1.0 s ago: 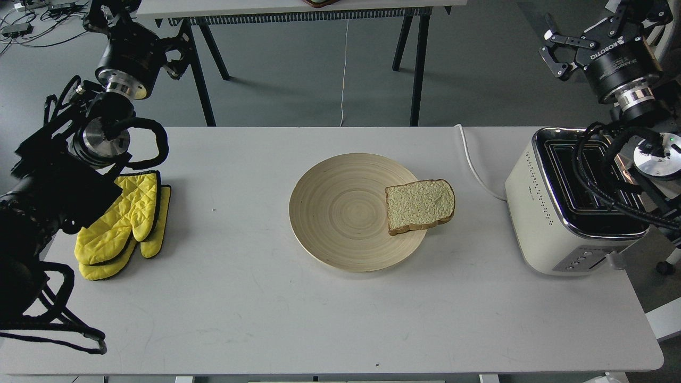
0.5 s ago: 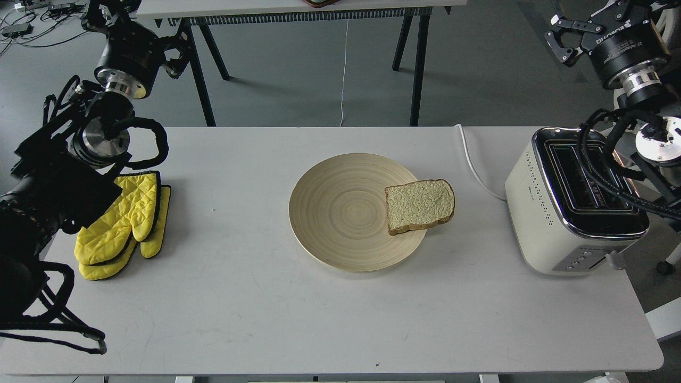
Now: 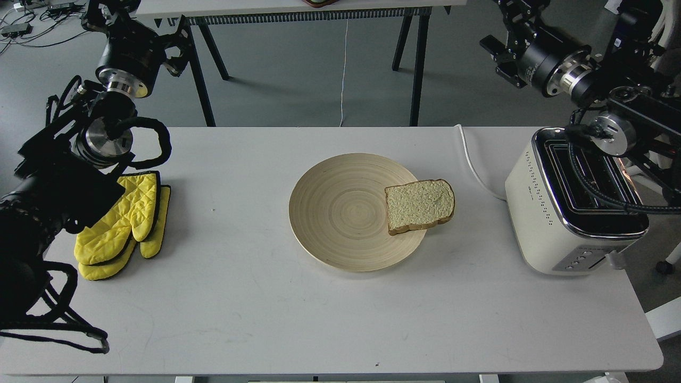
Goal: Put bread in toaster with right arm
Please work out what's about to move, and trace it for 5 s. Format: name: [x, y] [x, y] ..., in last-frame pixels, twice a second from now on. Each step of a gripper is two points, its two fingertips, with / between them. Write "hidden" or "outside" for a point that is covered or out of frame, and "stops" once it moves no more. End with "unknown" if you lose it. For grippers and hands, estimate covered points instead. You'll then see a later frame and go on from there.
slice of bread: [420, 205] [420, 205] [420, 205] [420, 205] [420, 205] [418, 204] [417, 195] [459, 122] [529, 103] [591, 107] [609, 131]
robot's left gripper: outside/[188, 25] outside/[171, 16] stops
robot's right gripper: outside/[483, 40] [414, 104]/[445, 121] [419, 153]/[451, 162] [430, 176]/[459, 183] [434, 191]/[456, 197] [444, 192]/[445, 192] [442, 182]/[442, 182] [486, 106]/[486, 106] [569, 73]/[569, 73] [630, 69]/[630, 69] [653, 107]/[653, 107]

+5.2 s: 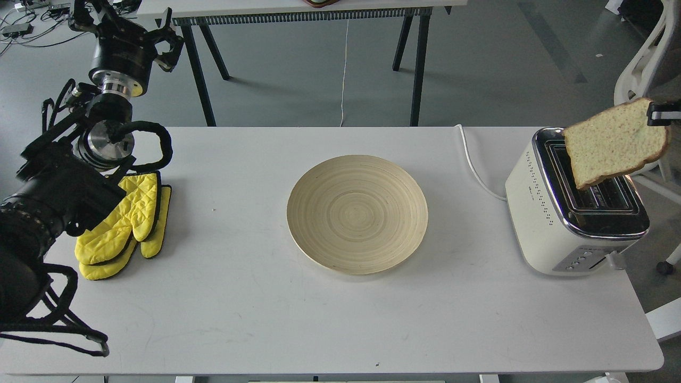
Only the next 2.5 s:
slice of bread: [615, 143] [614, 158] [606, 169] [586, 177] stops
robot's right gripper: [654, 110]/[654, 110] [650, 125]/[651, 125] [625, 138]/[679, 137] [598, 58]/[646, 76] outside/[581, 10] outside/[544, 6]

